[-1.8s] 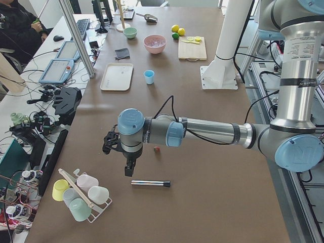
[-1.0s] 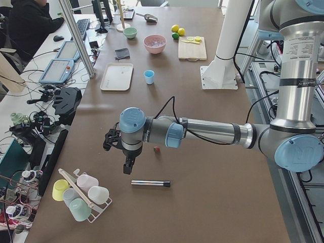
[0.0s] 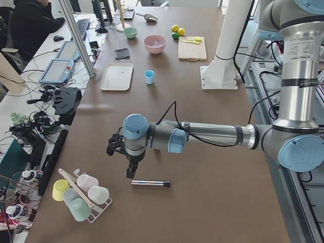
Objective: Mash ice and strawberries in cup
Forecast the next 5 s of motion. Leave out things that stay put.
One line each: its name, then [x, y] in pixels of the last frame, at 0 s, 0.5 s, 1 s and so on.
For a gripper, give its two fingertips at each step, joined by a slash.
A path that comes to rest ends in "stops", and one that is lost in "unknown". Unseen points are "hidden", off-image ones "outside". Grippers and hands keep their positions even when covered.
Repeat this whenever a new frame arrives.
robot's right gripper: [152, 5]/[152, 1] [152, 21]/[150, 16] [153, 32]/[150, 28] [156, 40]/[153, 35] [157, 42]/[155, 38] [157, 43]/[155, 40] [157, 43]/[155, 40] [156, 44]/[154, 41] [156, 44]/[155, 42] [156, 44]/[155, 42] [154, 41]/[153, 40]

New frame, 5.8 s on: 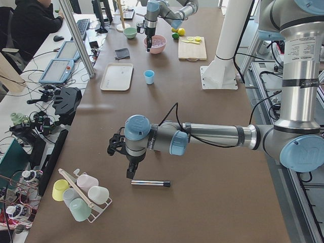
clear ice cube: [148, 52] [148, 63] [147, 70] hidden hidden hidden hidden hidden hidden hidden hidden
robot's right gripper: [148, 52]/[147, 50] [144, 65]/[145, 63] [148, 70]/[148, 69] [150, 72]/[150, 70] [150, 69]/[150, 63] [150, 53]/[149, 47] [153, 39]/[151, 34] [158, 36]/[155, 29] [160, 39]/[157, 32] [157, 42]/[154, 35] [154, 41]/[151, 34]

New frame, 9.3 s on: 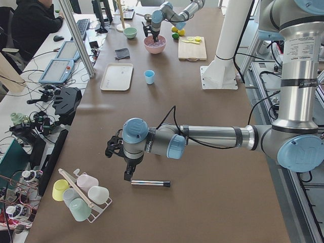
robot's left gripper: [130, 177]/[136, 159] [130, 177]/[136, 159] [130, 178]/[136, 160] [130, 178]/[136, 160] [130, 178]/[136, 160] [130, 178]/[136, 160] [130, 179]/[136, 161] [129, 181]/[135, 163] [128, 182]/[135, 164] [122, 176]/[129, 158] [121, 170]/[127, 152]

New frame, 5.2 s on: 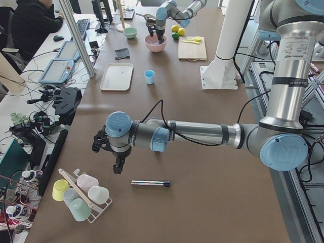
clear ice cube: [160, 43] [160, 43] [160, 43] [160, 43] [160, 43] [161, 43] [161, 43] [159, 41] [152, 45] [147, 51] [148, 63]
robot's right gripper: [160, 44]/[158, 40] [160, 42]/[158, 39] [160, 42]/[158, 39] [160, 42]/[159, 39] [160, 42]/[159, 40] [161, 43]/[160, 40] [161, 43]/[160, 41] [158, 40]/[157, 38] [150, 40]/[149, 38] [146, 52]/[146, 50] [147, 65]/[147, 63]

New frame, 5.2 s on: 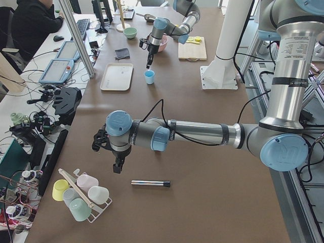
robot's right gripper: [147, 68]/[147, 67] [147, 70]/[147, 69] [148, 69]/[148, 64] [152, 53]/[151, 47] [155, 42]/[154, 36] [157, 41]/[156, 33] [158, 41]/[156, 33] [160, 42]/[158, 34] [160, 42]/[158, 36] stops

